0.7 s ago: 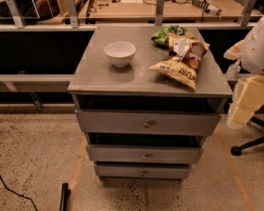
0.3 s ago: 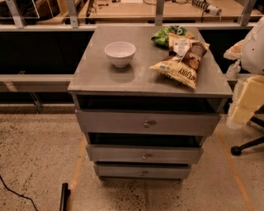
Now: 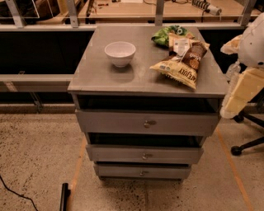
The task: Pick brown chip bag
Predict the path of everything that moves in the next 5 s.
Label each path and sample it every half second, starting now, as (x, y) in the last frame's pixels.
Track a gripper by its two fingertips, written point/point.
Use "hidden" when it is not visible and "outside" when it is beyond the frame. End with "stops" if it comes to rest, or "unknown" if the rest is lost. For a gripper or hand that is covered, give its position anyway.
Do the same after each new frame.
brown chip bag: (183, 61) (183, 61) (183, 61) (183, 61) (183, 61) (183, 61) (183, 61) (183, 61) (183, 60) (182, 58) (179, 51)
robot gripper: (226, 115)/(225, 103) (211, 93)/(213, 83) (197, 79)/(200, 70) (188, 75)/(192, 67) (185, 71)/(190, 64) (188, 67)/(193, 62) (186, 66)/(190, 62) (180, 68)/(185, 65) (176, 69)/(180, 67) (172, 70)/(175, 68) (170, 64)/(172, 62)

